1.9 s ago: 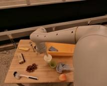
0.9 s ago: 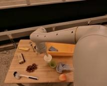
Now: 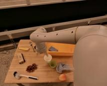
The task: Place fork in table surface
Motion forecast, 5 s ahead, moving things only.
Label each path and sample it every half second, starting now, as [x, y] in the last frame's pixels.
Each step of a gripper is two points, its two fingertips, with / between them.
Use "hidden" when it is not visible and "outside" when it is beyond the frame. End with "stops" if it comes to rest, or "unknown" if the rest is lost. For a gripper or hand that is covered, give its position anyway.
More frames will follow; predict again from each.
robot's right gripper: [37, 56]/[48, 55] [37, 56]/[47, 55] [29, 53]/[38, 50] [26, 48]/[34, 44] [26, 47]/[34, 43] [26, 48]/[34, 44] [29, 48]/[36, 44] [30, 49]/[37, 45] [30, 49]/[36, 46] [33, 48]/[34, 47] [33, 47]/[33, 47]

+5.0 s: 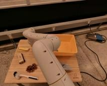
robot's right gripper: [33, 47]/[33, 47] [32, 47]/[32, 47] [31, 47]/[31, 46] [30, 47]/[31, 46] [28, 50]/[32, 47] [26, 51]/[35, 46] [27, 52]/[35, 47] [27, 52]/[35, 47] [30, 50]/[33, 48] [31, 49]/[32, 48] [31, 48]/[32, 48]

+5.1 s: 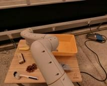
yellow toy corn cob: [24, 49] [24, 49] [24, 49] [23, 49] [22, 49] [22, 49] stops
robot's right gripper: [31, 48]/[32, 48] [31, 48]/[31, 47] [30, 48]/[32, 47] [27, 50]/[34, 45] [26, 50]/[34, 45] [26, 49]/[34, 45] [28, 48]/[34, 45] [31, 47]/[32, 46] [31, 46]/[31, 46] [30, 45]/[31, 45] [29, 43]/[30, 42]

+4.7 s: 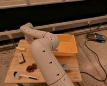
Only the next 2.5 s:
metal fork: hidden hidden hidden [31, 44] [32, 46] hidden
robot's right gripper: [30, 44]/[30, 44] [29, 42]/[29, 42] [29, 41]/[29, 40] [29, 40]/[30, 40] [31, 42]/[31, 42] [28, 48]/[32, 45]

